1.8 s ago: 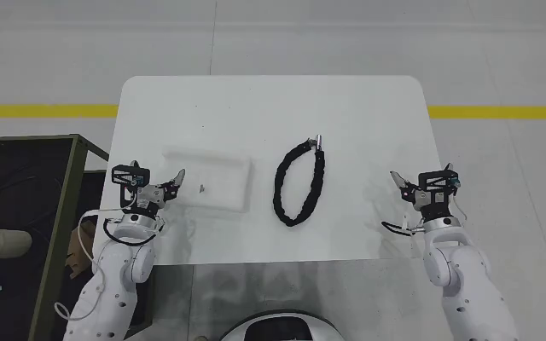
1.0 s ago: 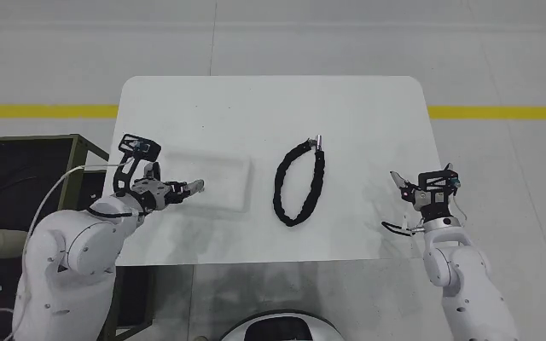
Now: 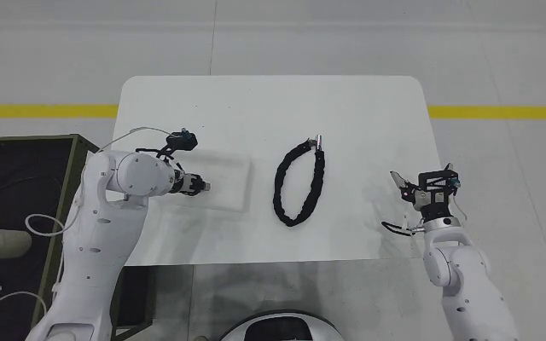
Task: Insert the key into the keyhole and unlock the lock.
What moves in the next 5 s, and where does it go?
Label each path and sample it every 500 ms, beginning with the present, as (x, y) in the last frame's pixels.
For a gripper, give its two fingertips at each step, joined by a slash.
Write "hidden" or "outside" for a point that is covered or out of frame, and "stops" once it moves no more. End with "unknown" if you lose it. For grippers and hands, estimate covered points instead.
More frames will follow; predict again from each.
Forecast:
small silver key: (202, 188) (196, 187) (194, 159) (197, 157) stops
robot's left gripper: (196, 185)/(212, 187) (196, 183)/(196, 183) (192, 157)/(192, 157) (195, 151)/(195, 151) stops
robot's right gripper: (390, 173)/(447, 166) (390, 173)/(447, 166) (390, 173)/(447, 166) (390, 173)/(447, 166) (329, 182)/(371, 153) (294, 174)/(335, 159) (302, 161)/(333, 153) (314, 153)/(314, 153) (319, 155)/(319, 155) (303, 158)/(302, 157) (302, 156)/(301, 156)

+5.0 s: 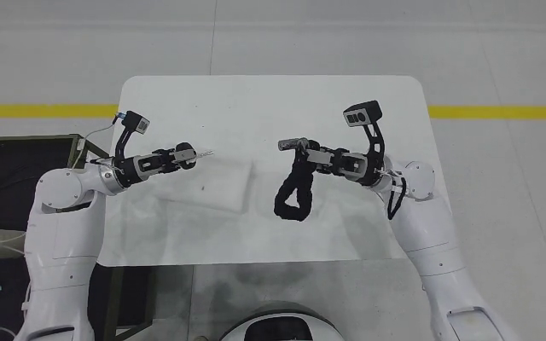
small silver key: (200, 155) (230, 167) (233, 166) (234, 168) (234, 171) (237, 172) (240, 167) (243, 165) stops
black chain lock: (297, 179) (264, 184) (265, 188) (267, 192) (265, 194) (264, 196) (265, 193) (271, 190) (268, 193) (270, 191) (269, 195)
robot's left gripper: (196, 153)/(196, 152) (225, 164)/(225, 164) (228, 163)/(228, 163) (229, 165)/(229, 165) (229, 168)/(229, 168) (234, 170)/(234, 170) (234, 170)/(232, 170) (228, 170)/(217, 171) (232, 170)/(232, 170) stops
robot's right gripper: (302, 156)/(301, 156) (269, 166)/(269, 166) (267, 169)/(267, 169) (269, 173)/(269, 173) (266, 176)/(266, 176) (264, 177)/(264, 177) (267, 173)/(267, 173) (273, 169)/(273, 169) (270, 172)/(270, 172) stops

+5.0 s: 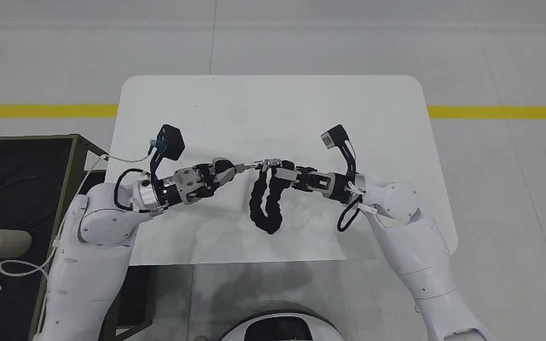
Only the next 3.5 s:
small silver key: (245, 167) (242, 170) (241, 170) (266, 147) (305, 142) (309, 142) (318, 142) (326, 142)
black chain lock: (269, 195) (265, 194) (264, 189) (282, 175) (330, 164) (318, 167) stops
robot's left gripper: (236, 168)/(236, 169) (236, 171)/(237, 171) (236, 169)/(237, 170) (211, 145)/(235, 174) (199, 139)/(241, 192) stops
robot's right gripper: (274, 173)/(274, 174) (271, 171)/(271, 171) (271, 168)/(271, 168) (297, 152)/(297, 152) (327, 152)/(327, 151) (324, 152)/(325, 151) (317, 157)/(356, 141) (318, 156)/(357, 141)

